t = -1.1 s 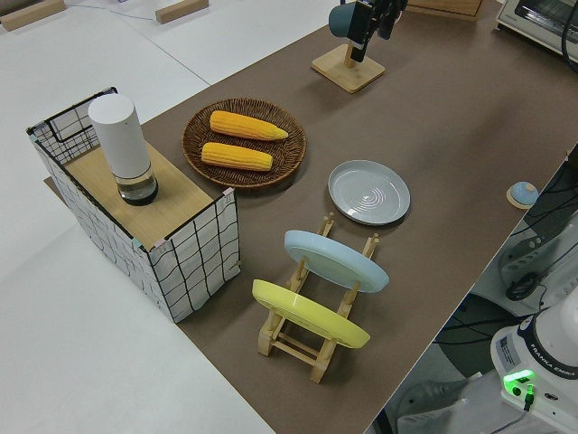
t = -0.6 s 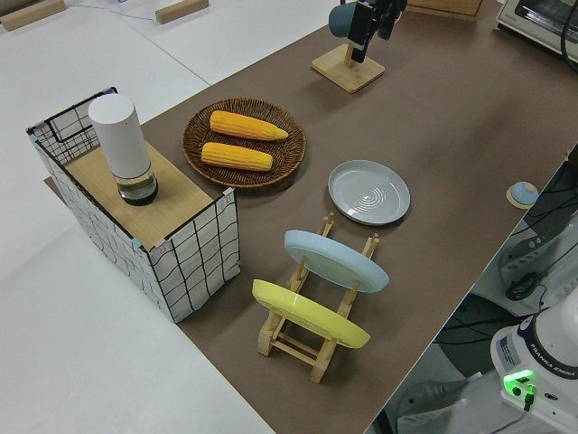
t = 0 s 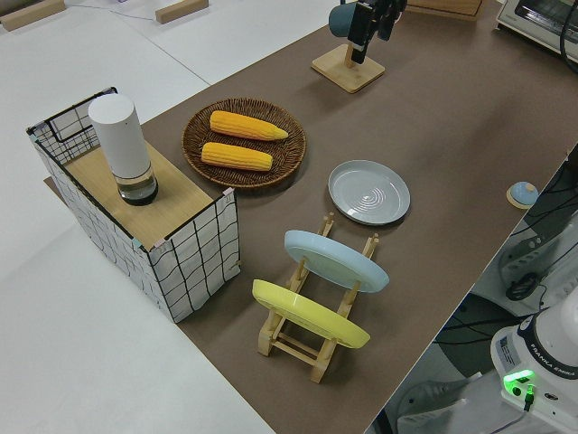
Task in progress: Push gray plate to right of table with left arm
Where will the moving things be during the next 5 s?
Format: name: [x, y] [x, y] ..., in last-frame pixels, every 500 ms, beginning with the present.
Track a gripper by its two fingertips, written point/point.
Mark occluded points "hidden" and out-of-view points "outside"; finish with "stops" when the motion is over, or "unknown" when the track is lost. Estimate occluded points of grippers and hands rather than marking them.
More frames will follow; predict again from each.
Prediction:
gray plate: [368, 192] [368, 192] [368, 192] [368, 192] [368, 192] [368, 192] [369, 191] [370, 190] [371, 189] [377, 180] [385, 169]
black robot gripper: [358, 62]/[384, 39] [360, 94]/[385, 69] [361, 126]/[387, 99] [359, 159]/[383, 131] [352, 192]/[376, 163] [346, 226]/[368, 196] [349, 224]/[365, 203] [352, 220]/[361, 207] [356, 216]/[360, 211] [366, 207]/[369, 202] [377, 197]/[380, 192]

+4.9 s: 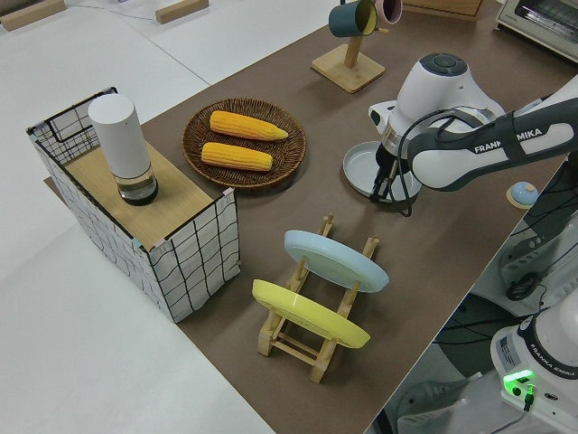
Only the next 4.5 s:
gray plate: [382, 172] [404, 150] [425, 129] [443, 112] [452, 105] stops
black robot gripper: [374, 200]/[377, 195] [401, 177]/[403, 173] [428, 155]/[429, 151] [449, 138]/[450, 133] [459, 130]/[459, 126] [460, 136]/[459, 116] [462, 132]/[457, 107] [440, 117]/[443, 91] [409, 98]/[423, 72] [379, 78]/[404, 54]

